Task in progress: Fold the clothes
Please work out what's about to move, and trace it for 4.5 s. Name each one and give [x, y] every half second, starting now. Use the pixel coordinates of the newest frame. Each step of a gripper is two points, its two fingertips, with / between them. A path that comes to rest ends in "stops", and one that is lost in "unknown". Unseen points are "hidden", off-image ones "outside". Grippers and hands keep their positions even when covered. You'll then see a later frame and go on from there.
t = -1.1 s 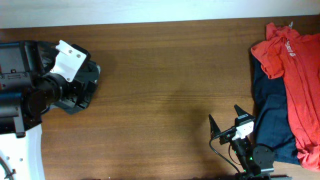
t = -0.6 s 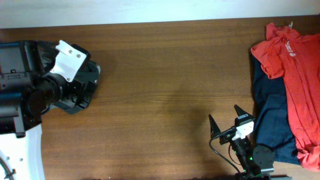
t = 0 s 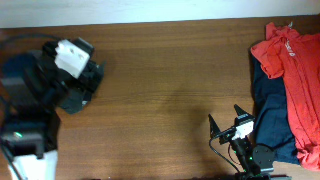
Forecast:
robot's left gripper: [71, 42]/[104, 61] [82, 76]/[114, 90] [89, 106]/[118, 113] [96, 109]/[122, 119] stops

